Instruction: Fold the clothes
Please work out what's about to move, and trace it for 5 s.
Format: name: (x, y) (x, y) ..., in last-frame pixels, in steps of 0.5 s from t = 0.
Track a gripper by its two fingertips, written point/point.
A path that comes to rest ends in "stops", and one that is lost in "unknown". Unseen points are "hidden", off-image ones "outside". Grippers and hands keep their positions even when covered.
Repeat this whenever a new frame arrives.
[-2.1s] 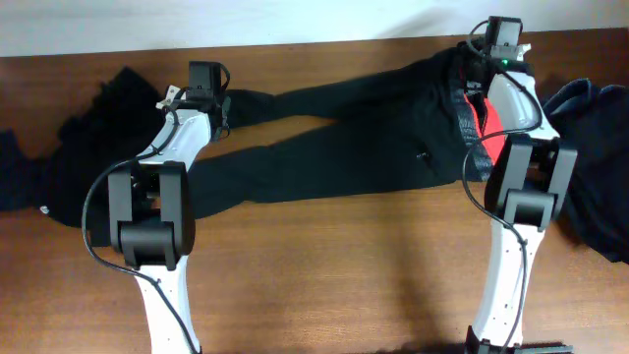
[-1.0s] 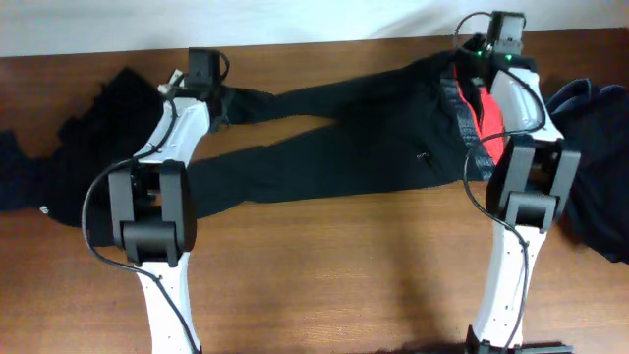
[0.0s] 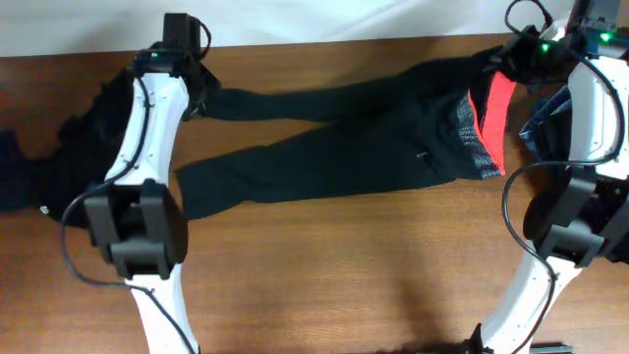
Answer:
black leggings with red waistband: (368, 141) (358, 147) (346, 155) (345, 160) (349, 160) (351, 161) stops
robot's left gripper: (196, 100)/(196, 100) (167, 118)/(167, 118) (160, 138)/(160, 138) (171, 170)/(171, 170) (158, 199)/(194, 175) (157, 197)/(194, 172) (157, 195)/(194, 169) (158, 193)/(194, 168) (161, 186)/(201, 164) (180, 188)/(216, 165) (175, 206)/(206, 179)
robot's right gripper: (492, 60)/(492, 61) (485, 88)/(486, 88) (483, 109)/(483, 110) (492, 117)/(493, 117) (493, 119)/(494, 119) (506, 139)/(507, 139) (494, 152)/(532, 179) (494, 147)/(532, 173) (481, 140)/(518, 162) (459, 138)/(497, 157) (442, 138)/(481, 153)

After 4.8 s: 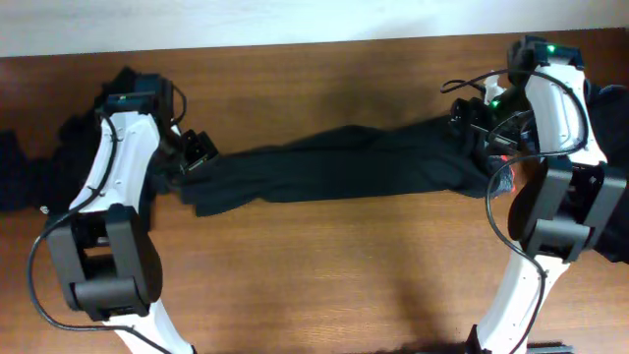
black leggings with red waistband: (354, 163) (354, 163) (360, 163) (364, 163) (360, 164) (350, 165) (348, 165) (359, 162) (364, 161) stops
robot's left gripper: (181, 190)/(215, 166) (183, 209)/(210, 181) (194, 200)/(223, 175) (220, 193)/(238, 181) (219, 191)/(220, 190) (176, 174)/(177, 174) (234, 147)/(234, 147) (300, 141)/(300, 141) (343, 145)/(349, 145) (331, 156)/(362, 159) (316, 171)/(358, 177)
robot's right gripper: (444, 137)/(483, 153) (441, 139)/(480, 155) (441, 140)/(479, 156) (441, 141)/(479, 158) (441, 141)/(479, 158) (444, 130)/(483, 146) (442, 130)/(481, 147) (442, 132)/(481, 149) (442, 132)/(481, 150) (442, 133)/(481, 151) (459, 133)/(496, 154)

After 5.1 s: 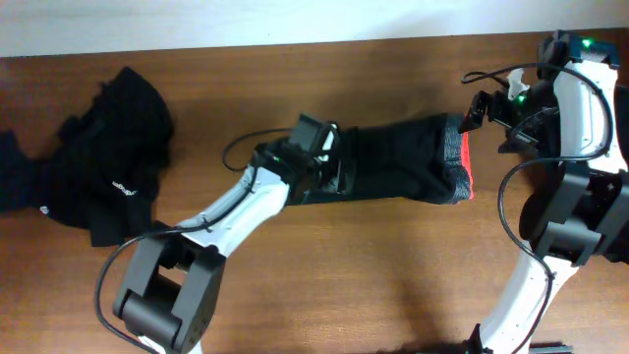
black leggings with red waistband: (368, 164) (368, 164) (368, 164) (368, 164) (369, 162) (371, 160) (343, 165) (311, 174) (299, 169) (332, 164) (366, 159)
robot's left gripper: (310, 168)/(352, 174) (266, 130)/(312, 129) (223, 123)/(271, 117) (151, 123)/(202, 108) (150, 128)/(201, 114) (149, 129)/(200, 114) (126, 125)/(178, 106) (83, 119)/(139, 93) (83, 120)/(139, 94) (83, 120)/(139, 94) (93, 120)/(148, 94)
robot's right gripper: (460, 131)/(497, 150) (450, 149)/(486, 166) (441, 161)/(474, 178) (434, 158)/(464, 178) (446, 165)/(446, 165) (460, 135)/(460, 135) (380, 138)/(381, 138) (327, 156)/(327, 156) (325, 116)/(326, 116) (394, 101)/(394, 101) (430, 101)/(431, 101)

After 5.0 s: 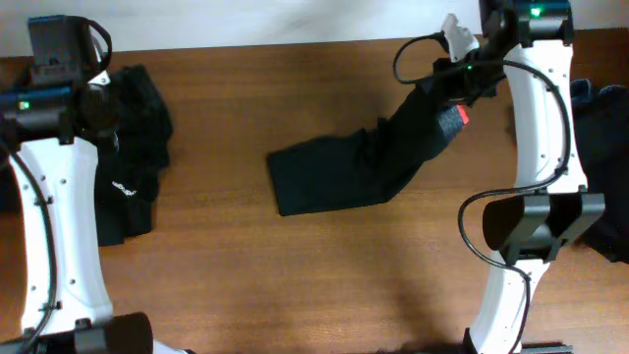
black leggings with red waistband: (366, 159) (338, 166) (325, 172) (322, 176) stops
robot's left gripper: (93, 120)/(148, 94) (111, 123)/(162, 99) (111, 123)/(162, 99) (113, 123)/(163, 99) (106, 124)/(155, 99) (98, 127)/(146, 100) stops
robot's right gripper: (430, 101)/(431, 101) (339, 120)/(340, 120) (281, 177)/(312, 149) (291, 162)/(322, 143) (269, 138)/(301, 130) (279, 138)/(306, 135) (281, 139)/(304, 137) (276, 140)/(301, 137) (276, 142)/(293, 140) (297, 141)/(298, 141) (297, 134)/(297, 134)

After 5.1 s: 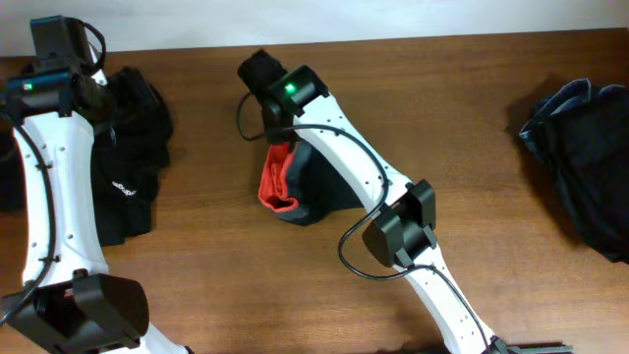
robot's left gripper: (98, 126)/(146, 99) (98, 126)/(146, 99) (98, 127)/(147, 101) (99, 128)/(147, 102) (99, 129)/(148, 103) (99, 129)/(148, 103) (98, 125)/(147, 99) (97, 122)/(146, 95) (108, 119)/(152, 95) (214, 118)/(229, 115) (278, 132)/(278, 132)
robot's right gripper: (293, 130)/(294, 130) (247, 119)/(264, 114) (257, 162)/(286, 152) (266, 179)/(294, 168) (276, 193)/(294, 186) (295, 195)/(295, 195) (289, 193)/(289, 193) (245, 213)/(271, 203) (260, 163)/(296, 157) (342, 112)/(377, 117) (342, 144)/(373, 151)

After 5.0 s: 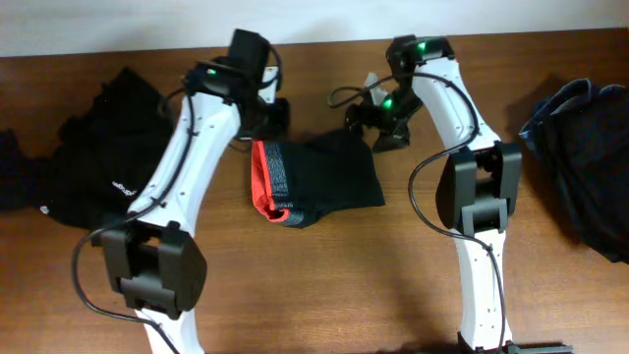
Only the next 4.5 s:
black leggings with red waistband: (316, 178) (316, 178) (316, 178) (316, 178) (313, 179) (310, 180) (318, 177) (357, 150) (430, 99) (484, 71)
robot's left gripper: (278, 132)/(278, 132) (301, 148)/(301, 148) (297, 166)/(297, 166) (274, 165)/(274, 165) (273, 176)/(273, 176) (279, 172)/(279, 172) (282, 172)/(282, 172) (267, 168)/(267, 168) (259, 166)/(259, 166) (259, 166)/(259, 166)
robot's right gripper: (342, 144)/(373, 151) (352, 142)/(383, 153) (353, 154)/(383, 166) (346, 160)/(373, 175) (333, 165)/(361, 178) (315, 165)/(342, 178) (333, 175)/(335, 177) (379, 148)/(382, 150) (437, 83)/(441, 85) (557, 60)/(561, 64)

